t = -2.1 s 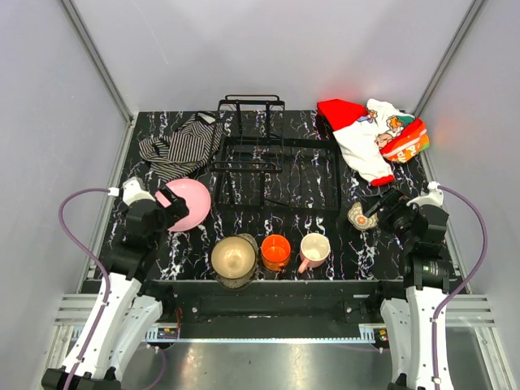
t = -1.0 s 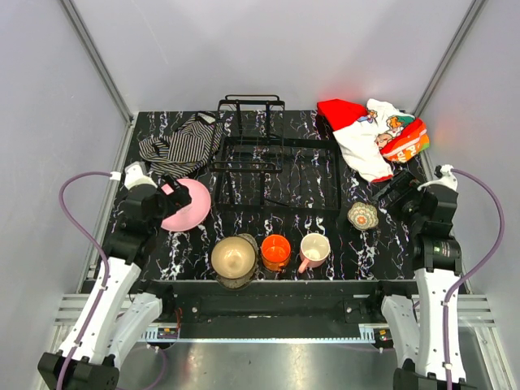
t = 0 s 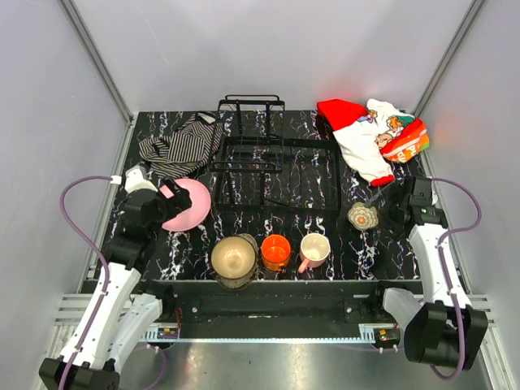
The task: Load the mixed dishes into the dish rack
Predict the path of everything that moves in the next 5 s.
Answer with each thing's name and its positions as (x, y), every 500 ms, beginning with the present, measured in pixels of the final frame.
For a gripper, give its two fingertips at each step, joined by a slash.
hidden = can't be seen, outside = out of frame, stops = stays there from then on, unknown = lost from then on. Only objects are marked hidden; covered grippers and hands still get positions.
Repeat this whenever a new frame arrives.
robot's left gripper: (161, 204)/(186, 191) (165, 202)/(189, 190) (172, 200)/(197, 192) (223, 210)/(248, 217) (271, 233)/(298, 247) (294, 219)/(317, 241) (303, 211)/(317, 238) (311, 223)/(320, 248) (317, 219)/(324, 239) (313, 229)/(317, 247) (314, 235)/(317, 247)
robot's right gripper: (367, 206)/(384, 229) (330, 208)/(355, 222) (327, 224)/(353, 237) (343, 217)/(369, 234) (359, 214)/(385, 233) (368, 216)/(393, 236) (370, 217)/(394, 236) (372, 217)/(397, 237) (375, 218)/(400, 238) stops

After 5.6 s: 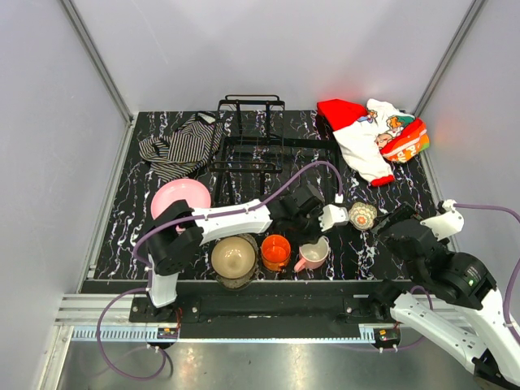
pink mug: (313, 253) (320, 232) (332, 200) (333, 187) (315, 208) (310, 205) (303, 206) stops
robot's left gripper: (315, 240)/(316, 242) (317, 236)/(318, 238) (323, 186)/(325, 187) (319, 175)/(322, 176) (301, 198)/(303, 199) (297, 195)/(300, 195) (290, 196)/(292, 196) (290, 196)/(292, 197) (291, 197)/(293, 198) (292, 200)/(294, 200) (294, 200)/(296, 201)
robot's right gripper: (377, 219)/(402, 239) (380, 220)/(404, 241) (393, 212)/(417, 233) (364, 199)/(397, 209) (347, 208)/(376, 211) (328, 210)/(359, 211) (295, 222)/(328, 216) (303, 225)/(332, 218) (298, 224)/(323, 217) (300, 224)/(316, 219) (307, 227)/(319, 223)

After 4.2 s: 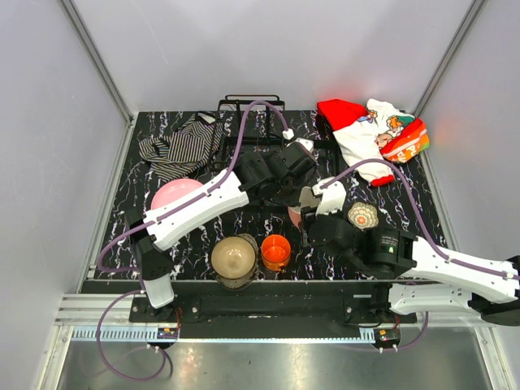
pink mug: (305, 207) (305, 208) (307, 208) (309, 210) (313, 213) (318, 215) (333, 206) (335, 178) (333, 158) (328, 156) (311, 160)
robot's left gripper: (291, 198)/(294, 199) (292, 200)/(295, 201) (295, 200)/(297, 201) (297, 199)/(299, 200) (297, 196)/(313, 200) (295, 185)/(313, 189) (238, 170)/(258, 172) (221, 172)/(241, 173) stops
robot's right gripper: (300, 223)/(316, 218) (303, 226)/(317, 222) (307, 226)/(317, 222) (311, 226)/(314, 225) (318, 228)/(321, 227) (319, 230)/(322, 229) (333, 224)/(336, 224) (340, 188)/(343, 188) (334, 167)/(337, 167) (332, 166)/(335, 166) (317, 173)/(320, 172)

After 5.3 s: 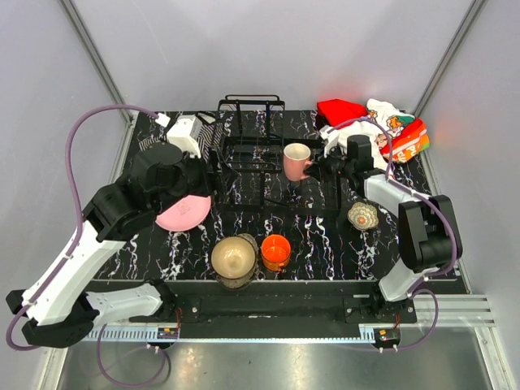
pink mug: (297, 162) (284, 157) (270, 161) (268, 157) (265, 155) (263, 153) (260, 152) stops
robot's left gripper: (212, 171)/(236, 173) (198, 170)/(230, 170) (191, 170)/(223, 169) (189, 171)/(221, 169) (190, 171)/(222, 169) (191, 169)/(223, 168) (192, 171)/(223, 170) (192, 172)/(223, 170) (192, 172)/(222, 170) (185, 173)/(216, 172) (184, 180)/(214, 178)
robot's right gripper: (305, 171)/(307, 169) (290, 161)/(291, 159) (279, 169)/(281, 167) (278, 166)/(279, 164) (275, 165)/(276, 163) (272, 162)/(273, 160) (270, 161)/(271, 159) (267, 156)/(270, 149) (268, 162)/(274, 153) (280, 161)/(288, 150) (287, 197)/(303, 184)

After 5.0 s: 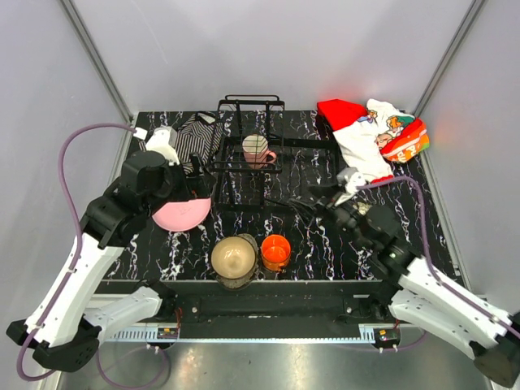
orange mug: (275, 253) (275, 253) (275, 253) (275, 253) (275, 253) (275, 253) (275, 253) (275, 253) (275, 252) (275, 249) (279, 242)
robot's left gripper: (184, 181)/(215, 178) (186, 187)/(216, 184) (188, 191)/(217, 188) (190, 195)/(219, 192) (191, 196)/(220, 193) (196, 197)/(224, 194) stops
robot's right gripper: (290, 198)/(306, 186) (294, 236)/(310, 229) (278, 274)/(297, 262) (283, 270)/(302, 261) (270, 278)/(289, 269) (278, 277)/(294, 269) (276, 282)/(291, 271) (272, 279)/(288, 267) (276, 269)/(290, 259) (277, 265)/(285, 260) (278, 262)/(282, 260)

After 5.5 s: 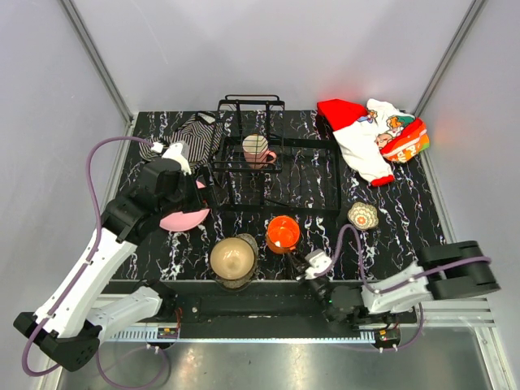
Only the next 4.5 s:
orange mug: (283, 235) (303, 216) (321, 206) (326, 194) (325, 180) (322, 168) (307, 166) (299, 163) (300, 163) (296, 166)
robot's right gripper: (289, 250)/(292, 248) (316, 235)/(320, 233) (329, 223)/(333, 222) (327, 208)/(331, 207) (328, 192)/(332, 191) (326, 180)/(329, 179) (313, 174)/(316, 173) (308, 172)/(310, 171) (310, 172)/(312, 171) (304, 175)/(306, 174)

